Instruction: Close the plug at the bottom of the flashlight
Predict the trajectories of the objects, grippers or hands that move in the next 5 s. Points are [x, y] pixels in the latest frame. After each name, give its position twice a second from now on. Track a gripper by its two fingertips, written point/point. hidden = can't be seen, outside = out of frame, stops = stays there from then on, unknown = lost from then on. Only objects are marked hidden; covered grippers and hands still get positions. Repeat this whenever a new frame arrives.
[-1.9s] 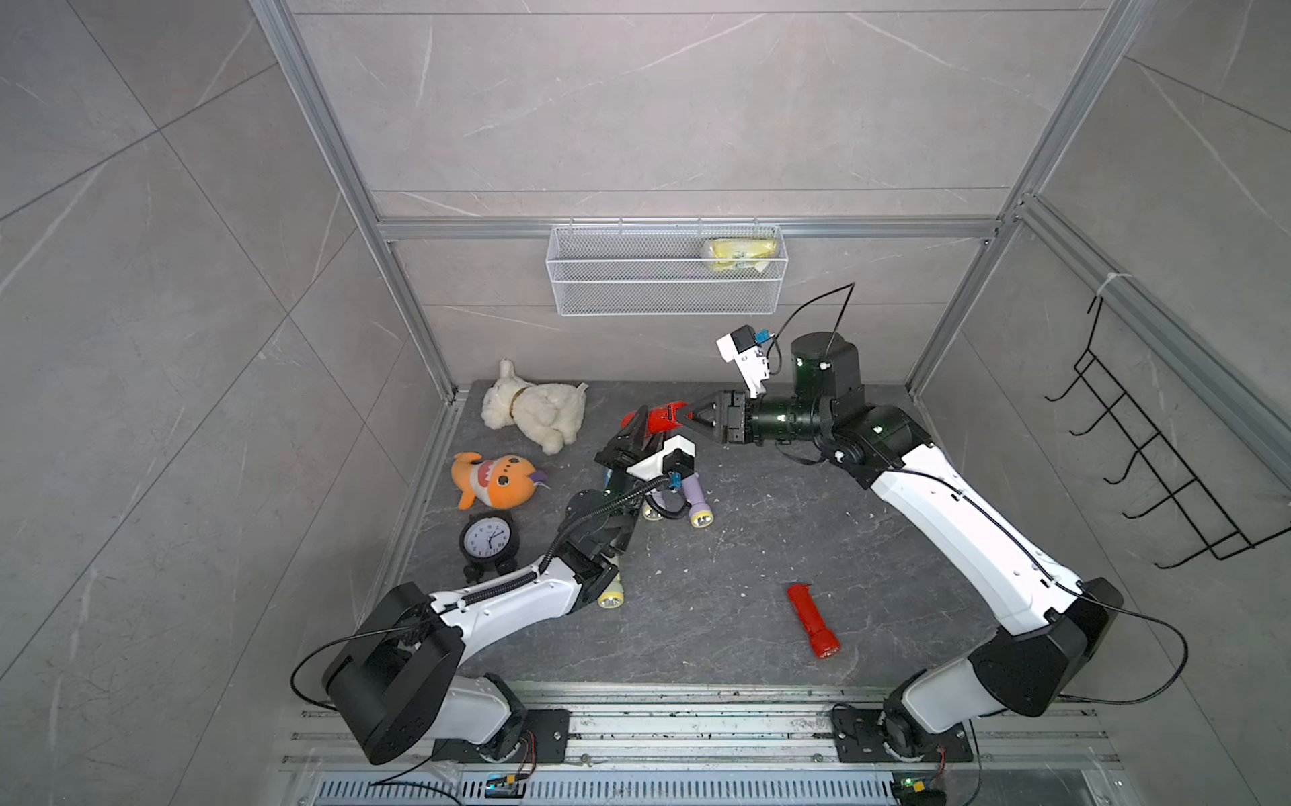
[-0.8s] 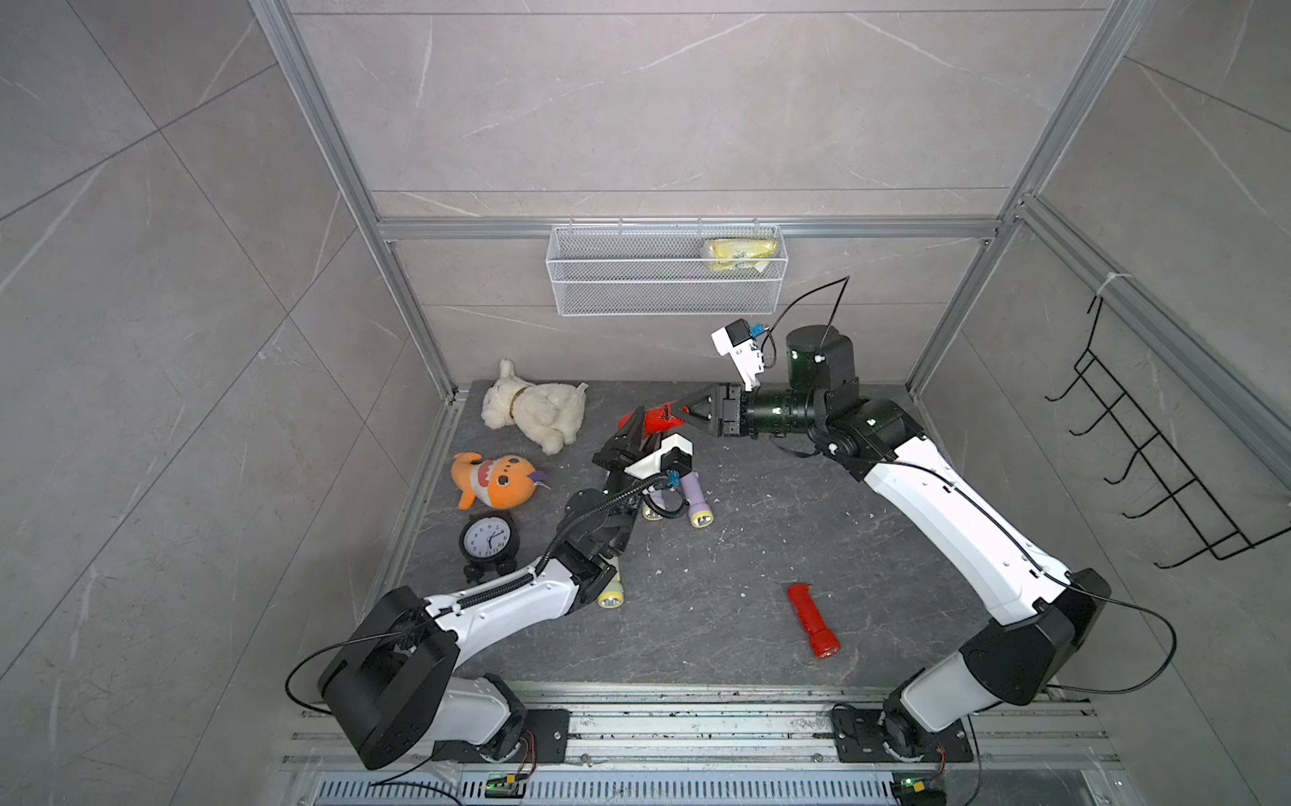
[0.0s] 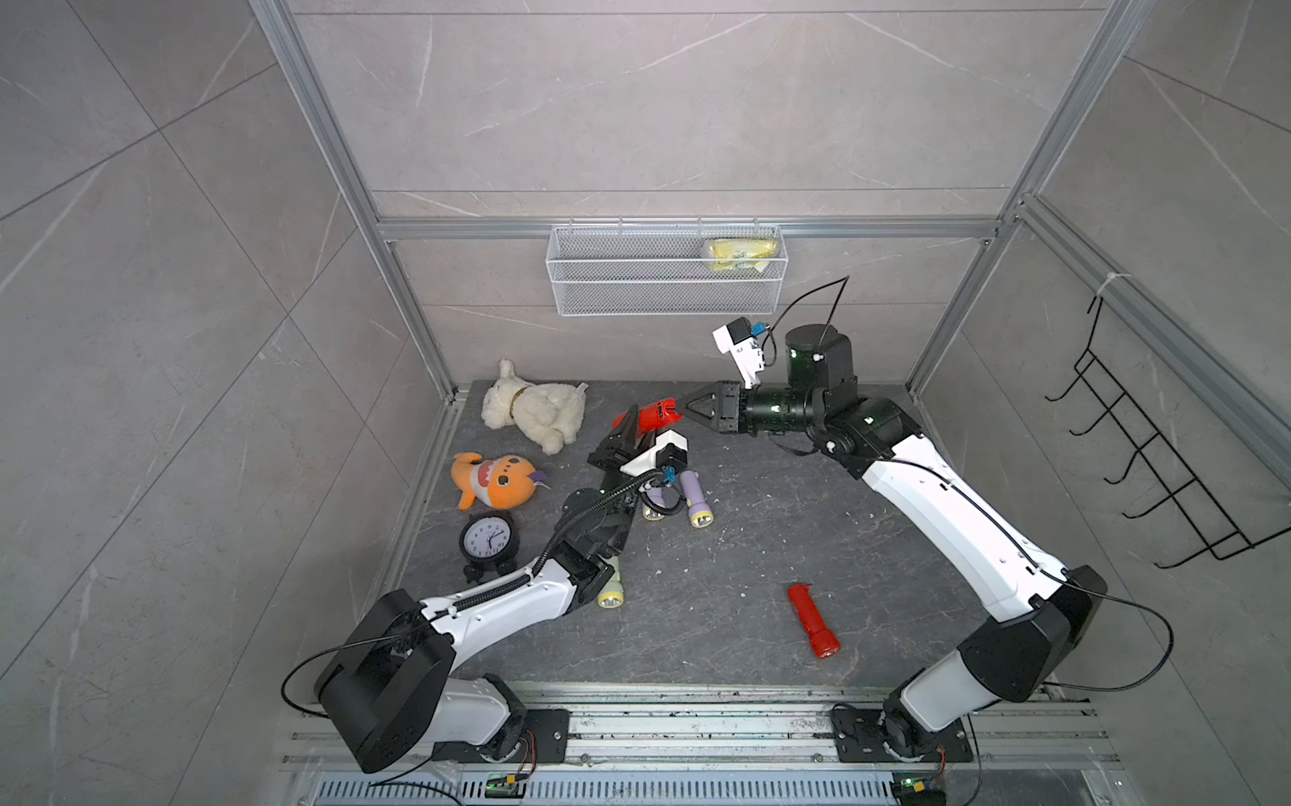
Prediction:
red flashlight: [643, 417] [647, 420] [649, 422] [645, 422] [641, 419] [635, 427] hidden [645, 574] stops
robot's left gripper: [634, 410]/[652, 420] [632, 412]/[649, 423] [636, 413]/[654, 424] [636, 412]/[653, 423] [629, 410]/[647, 420] [609, 418]/[629, 428] [603, 485]/[623, 486] [636, 569]/[654, 565] [647, 586]/[665, 581] [629, 584]/[677, 572] [642, 535]/[686, 519]
robot's right gripper: [676, 407]/[679, 407] [677, 409]/[679, 409] [686, 407]/[697, 407] [673, 411]/[679, 411] [676, 409]/[677, 409] [734, 418]/[739, 418] [765, 447]/[770, 447] [778, 466]/[783, 465] [776, 474]/[780, 474] [774, 480]/[778, 479] [800, 493]/[805, 493]

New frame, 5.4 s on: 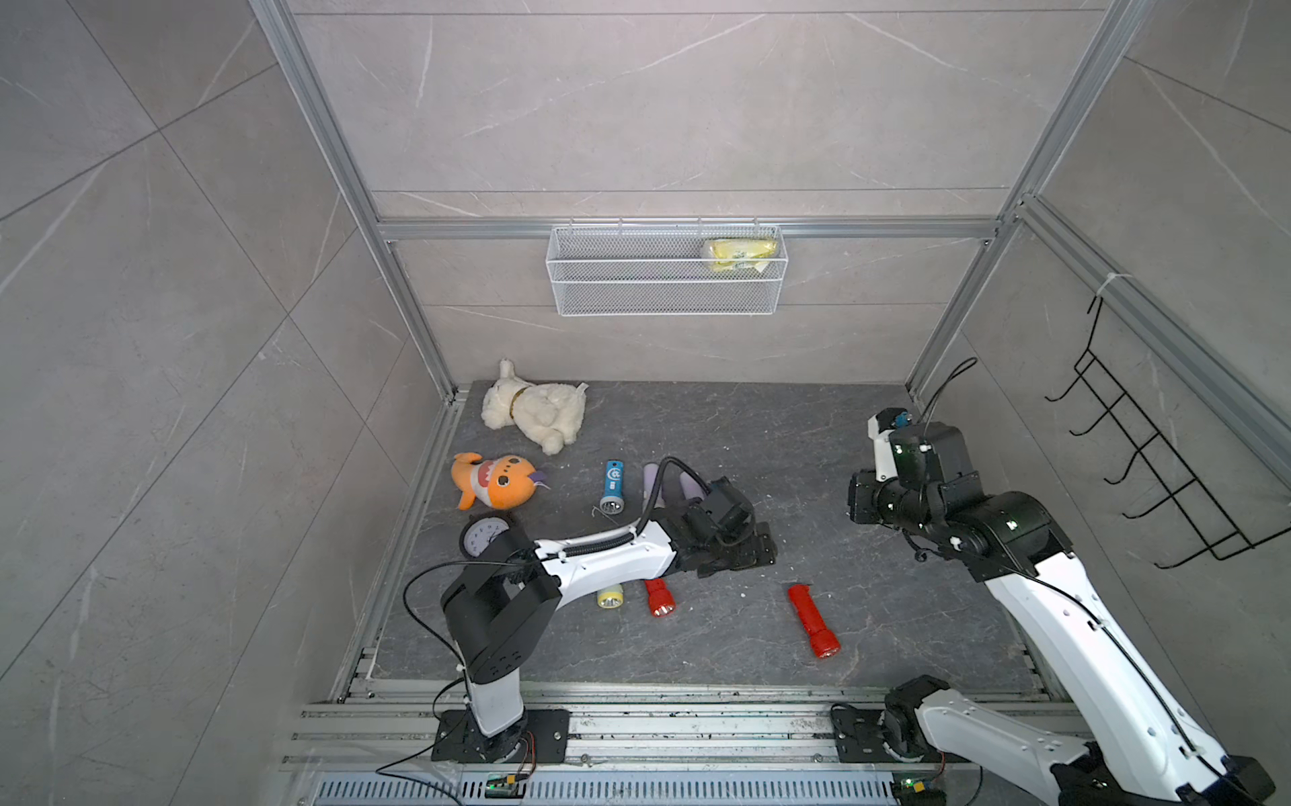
red flashlight: [811, 619] [811, 619] [811, 619] [811, 619] [811, 619] [801, 609] [766, 561] [750, 517] [730, 494] [724, 522] [716, 530]
robot's left gripper: [727, 557]/[773, 549] [771, 582]/[821, 570] [782, 613]/[827, 597] [800, 628]/[832, 615] [814, 645]/[840, 633] [804, 640]/[828, 632] [750, 554]/[774, 559] [724, 514]/[739, 533] [717, 483]/[729, 508] [721, 524]/[721, 553] [709, 545]/[704, 570]
robot's right gripper: [852, 484]/[858, 484] [864, 504]/[873, 504] [892, 521]/[902, 521] [900, 533]/[911, 533] [904, 539]/[916, 539] [900, 543]/[911, 543] [883, 531]/[894, 531] [828, 506]/[843, 506] [797, 491]/[810, 489] [770, 474]/[778, 466] [713, 517]/[708, 497]

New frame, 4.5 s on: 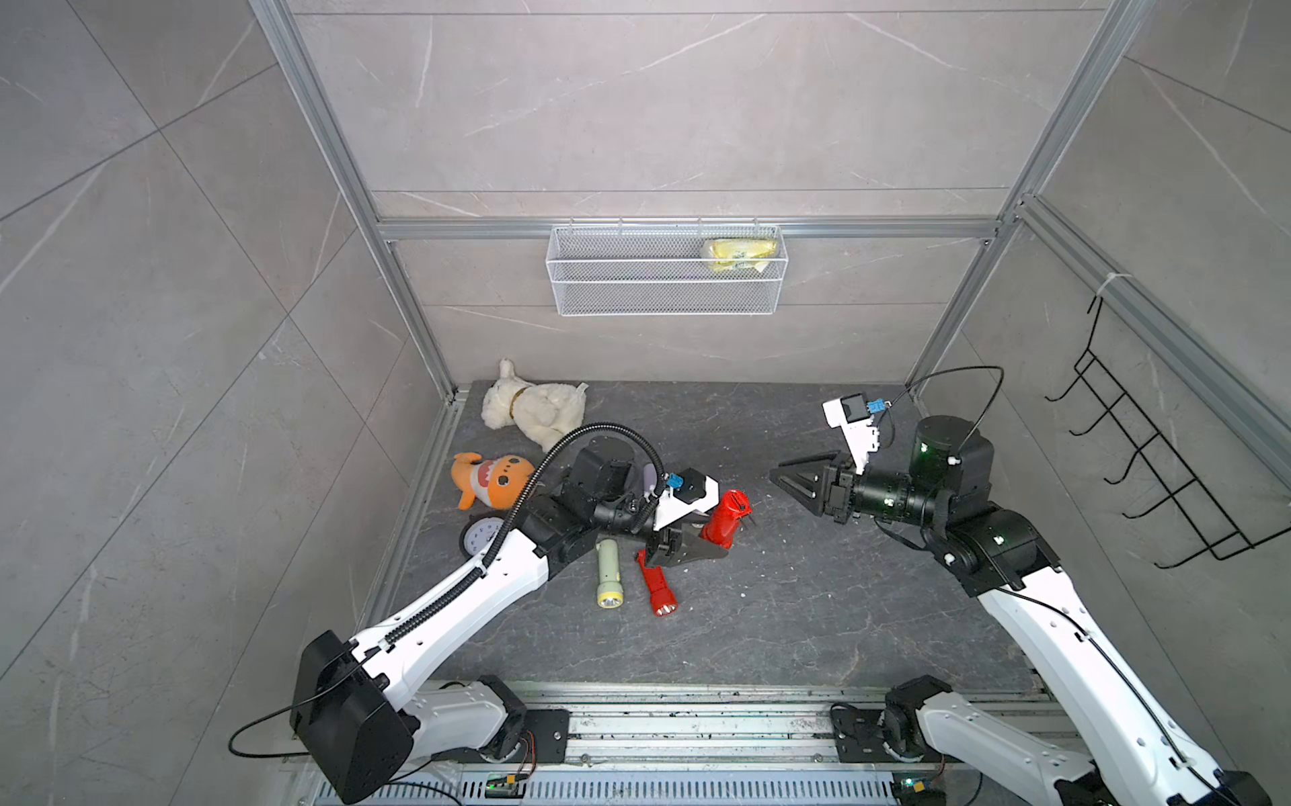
red flashlight: [724, 522] [716, 530] [708, 538] [702, 544] [700, 546] stops
robot's left gripper: [721, 524]/[721, 553] [709, 545]/[704, 570] [705, 552]/[698, 578] [704, 553]/[697, 580] [704, 554]/[696, 580] stops
robot's right gripper: [770, 474]/[778, 466] [713, 517]/[708, 497] [705, 524]/[698, 503] [715, 484]/[705, 466] [706, 521]/[696, 503] [705, 527]/[696, 511] [701, 520]/[696, 512] [719, 519]/[704, 500] [709, 536]/[696, 517] stops

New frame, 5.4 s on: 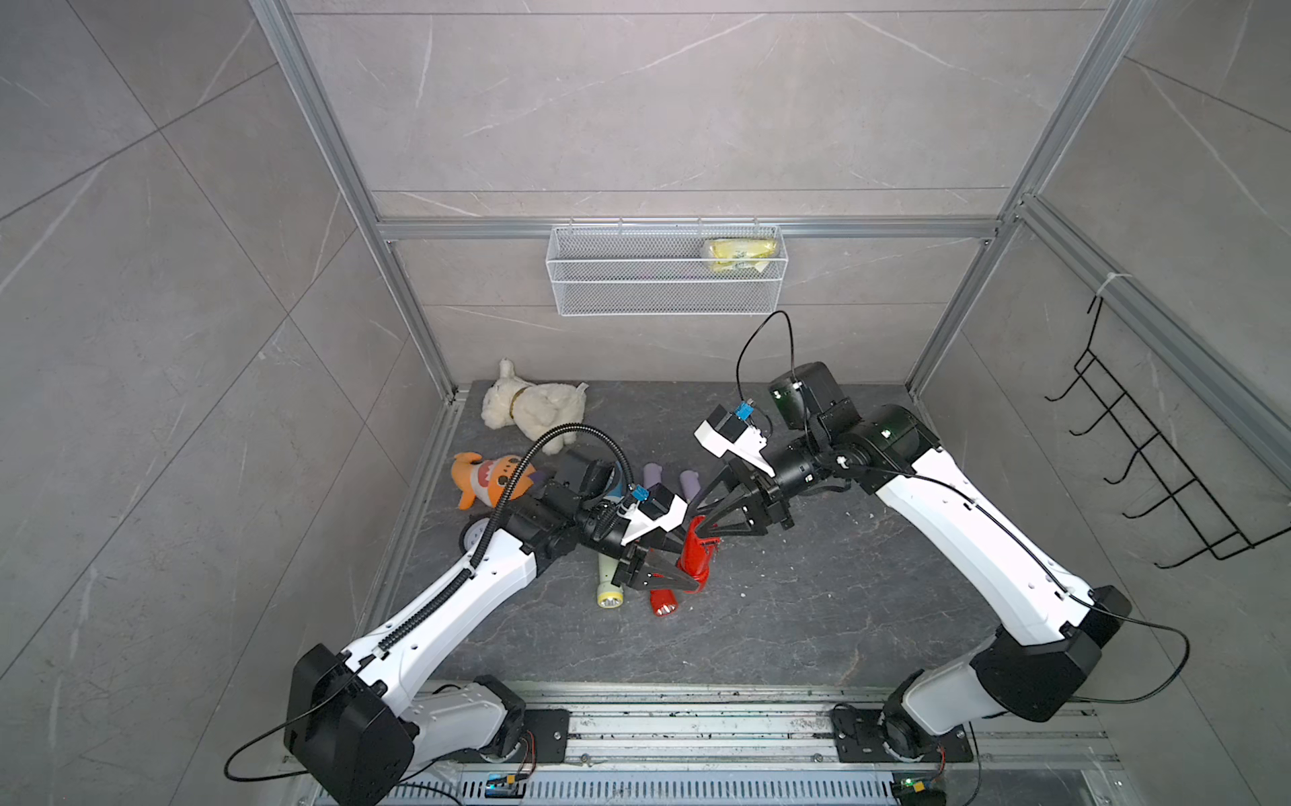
robot's left gripper: [700, 560]/[692, 588] [699, 558]/[691, 586] [698, 558]/[690, 587] [698, 560]/[689, 589] [698, 558]/[689, 587] [698, 558]/[689, 587] [696, 561]/[688, 589] [696, 560]/[687, 588] [696, 559]/[688, 587] [683, 498]/[696, 514] [706, 537]/[727, 533]
robot's right gripper: [696, 533]/[687, 516] [700, 528]/[691, 510] [701, 533]/[691, 518] [697, 519]/[695, 515] [703, 509]/[693, 493] [702, 525]/[693, 512] [695, 523]/[691, 517] [691, 514]/[689, 511] [692, 486]/[686, 476] [733, 454]/[743, 447] [790, 444]/[807, 441]

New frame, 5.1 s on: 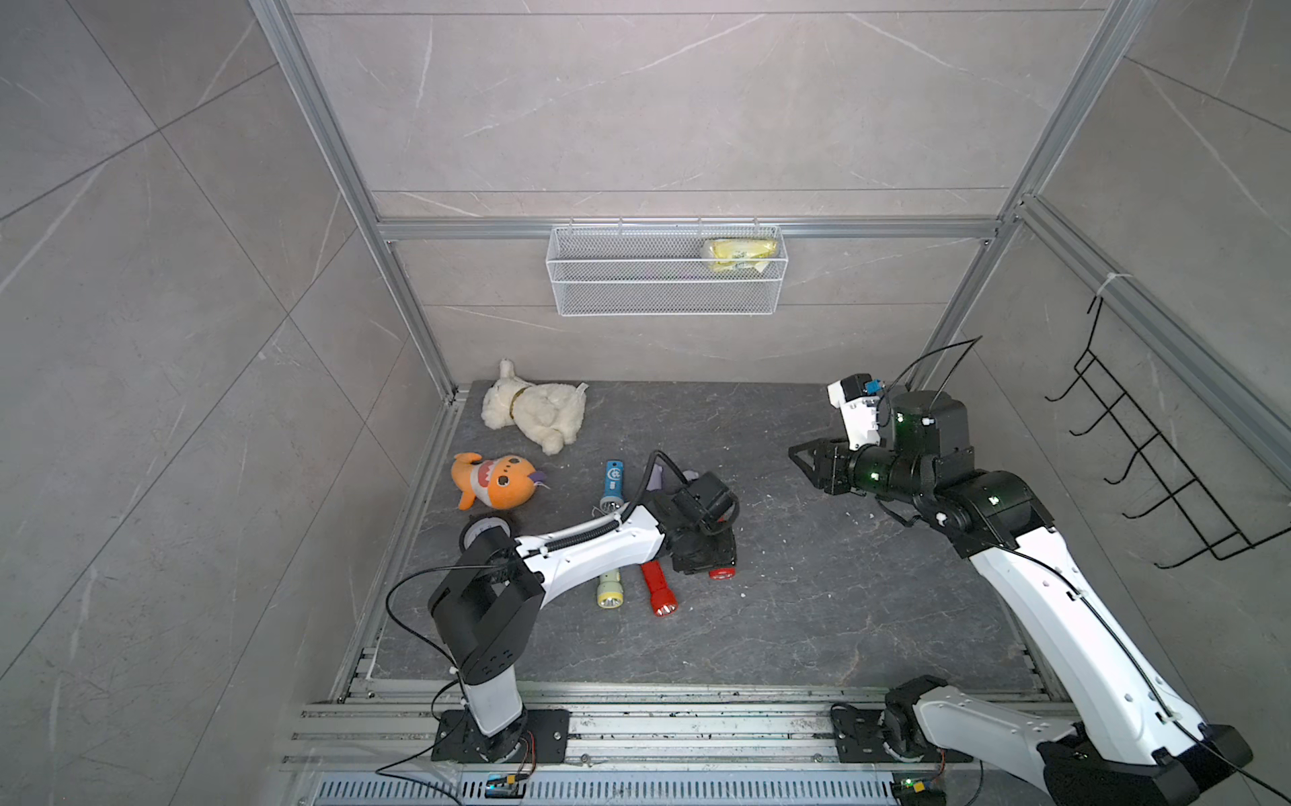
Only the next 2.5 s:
red flashlight: [714, 548] [708, 560] [703, 573] stops
robot's left gripper: [709, 560]/[731, 556] [699, 600]/[721, 595] [681, 607]/[730, 593] [559, 455]/[616, 440] [491, 485]/[543, 485] [480, 508]/[529, 505]
robot's right gripper: [790, 451]/[808, 449] [805, 474]/[823, 471] [795, 477]/[842, 474] [821, 458]/[879, 457] [814, 486]/[865, 483] [817, 487]/[865, 488]

